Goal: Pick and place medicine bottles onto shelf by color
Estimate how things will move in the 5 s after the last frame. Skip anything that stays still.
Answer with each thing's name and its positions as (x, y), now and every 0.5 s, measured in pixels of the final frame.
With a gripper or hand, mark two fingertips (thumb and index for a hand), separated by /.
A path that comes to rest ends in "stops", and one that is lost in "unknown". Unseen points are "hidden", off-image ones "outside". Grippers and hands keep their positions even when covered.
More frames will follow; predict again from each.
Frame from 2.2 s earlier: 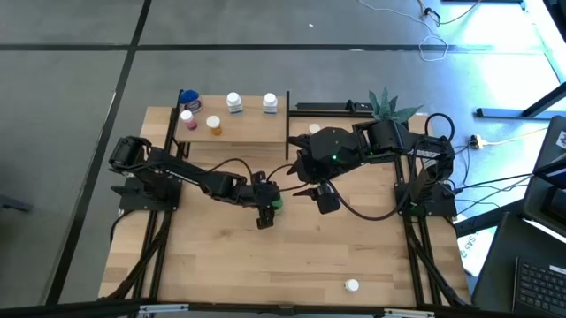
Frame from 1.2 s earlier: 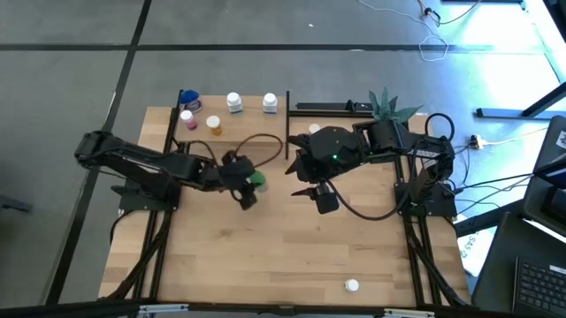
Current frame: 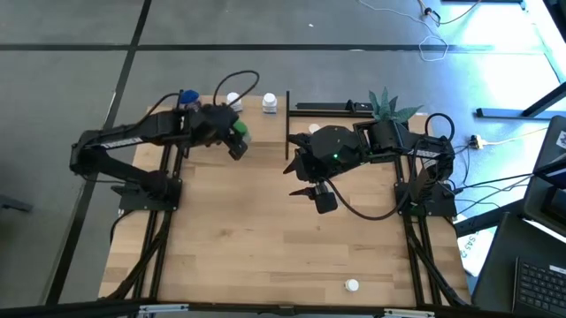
robot's left gripper: (237, 123)/(245, 132) (234, 116)/(243, 124) (235, 116)/(243, 123) (233, 115)/(244, 123) (229, 111)/(242, 122) (232, 123)/(242, 140) (237, 167)/(240, 187) (234, 175)/(239, 194) stops
robot's right gripper: (290, 195)/(284, 175) (289, 195)/(283, 174) (289, 195)/(283, 174) (289, 195)/(283, 174) (289, 195)/(283, 174) (289, 195)/(283, 174) (289, 195)/(283, 174) (288, 194)/(284, 174) (306, 133)/(318, 121) (314, 114)/(327, 106) (312, 129)/(317, 117)

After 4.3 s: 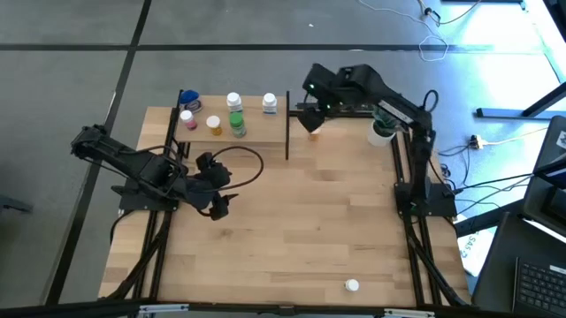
human hand: outside outside (334, 316)/(342, 305) (333, 316)/(341, 308) (333, 316)/(340, 312) (335, 316)/(342, 309) (337, 316)/(345, 307) (337, 313)/(346, 300) (337, 309)/(346, 293) stops
robot's left gripper: (233, 175)/(239, 195) (233, 173)/(239, 192) (227, 166)/(235, 185) (219, 152)/(228, 170) stops
robot's right gripper: (312, 119)/(325, 110) (312, 123)/(321, 113) (310, 132)/(314, 120) (309, 135)/(313, 123) (308, 136)/(312, 123) (308, 136)/(312, 123) (308, 136)/(312, 125) (311, 137)/(317, 124) stops

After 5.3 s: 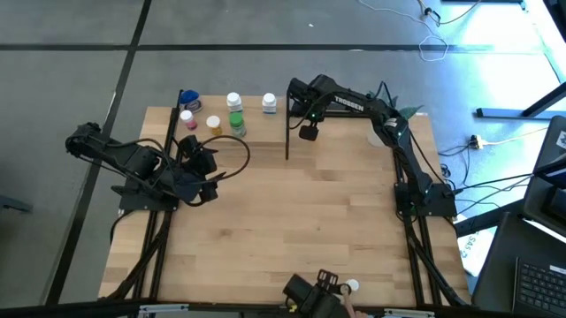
orange pill bottle with white cap: hidden hidden hidden hidden hidden hidden hidden hidden (286, 140) (278, 143) (269, 144)
robot's left gripper: (220, 152)/(227, 172) (220, 152)/(227, 172) (220, 152)/(227, 172) (220, 152)/(227, 172) (220, 152)/(227, 172) (220, 152)/(227, 172) (220, 153)/(227, 173) (221, 154)/(227, 174) (222, 154)/(229, 174) (224, 154)/(232, 174) (230, 146)/(238, 166)
robot's right gripper: (311, 135)/(316, 121) (312, 138)/(317, 125) (312, 136)/(316, 126) (312, 135)/(316, 126) (314, 136)/(317, 127) (317, 137)/(320, 127) (318, 148)/(322, 137) (306, 156)/(310, 143) (287, 147)/(290, 134) (284, 149)/(284, 135) (272, 151)/(271, 137)

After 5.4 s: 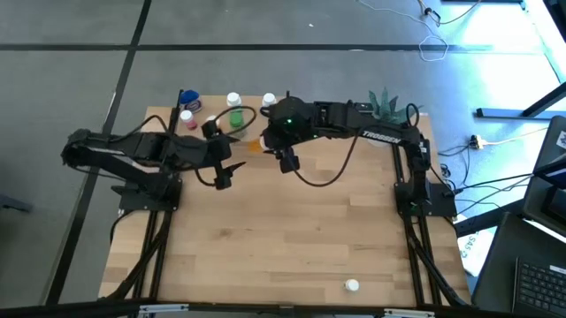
orange pill bottle with white cap: (258, 145) (256, 146) (255, 147) (256, 147) (256, 147) (256, 148) (256, 148) (252, 148) (244, 146) (246, 149) (253, 147)
robot's left gripper: (241, 141)/(246, 162) (252, 140)/(257, 161) (255, 140)/(259, 160) (256, 142)/(259, 157) (258, 144)/(261, 157) (258, 144)/(261, 156) (257, 145)/(260, 157) (253, 142)/(256, 154) (239, 141)/(244, 153) (247, 143)/(253, 153) (256, 142)/(262, 151)
robot's right gripper: (264, 153)/(261, 138) (260, 155)/(256, 140) (260, 155)/(256, 140) (260, 155)/(257, 140) (260, 155)/(257, 140) (260, 155)/(256, 140) (261, 155)/(257, 136) (278, 151)/(274, 132) (287, 153)/(283, 134) stops

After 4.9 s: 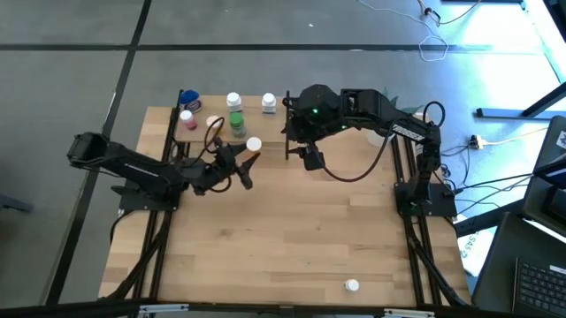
orange pill bottle with white cap: (252, 148) (259, 143) (266, 139) (268, 137) stops
robot's left gripper: (253, 143)/(260, 152) (259, 138)/(267, 146) (266, 135)/(274, 141) (265, 132)/(274, 139) (263, 131)/(272, 137) stops

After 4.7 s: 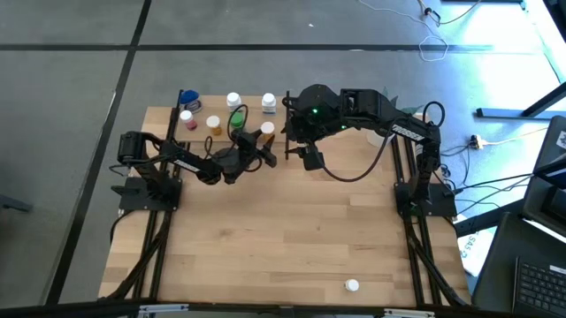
robot's left gripper: (265, 128)/(275, 134) (264, 128)/(276, 136) (264, 128)/(276, 137) (263, 129)/(276, 138) (262, 128)/(275, 138) (273, 146)/(283, 160) (275, 142)/(284, 155) (274, 137)/(283, 149) (276, 144)/(285, 157) (268, 177)/(276, 191) (244, 193)/(254, 206)
robot's right gripper: (286, 153)/(282, 134) (286, 153)/(282, 134) (286, 153)/(282, 134) (286, 153)/(282, 134) (286, 153)/(282, 134) (286, 153)/(282, 134) (286, 153)/(282, 134) (286, 153)/(282, 134) (286, 153)/(282, 134) (286, 153)/(282, 134) (305, 179)/(298, 162)

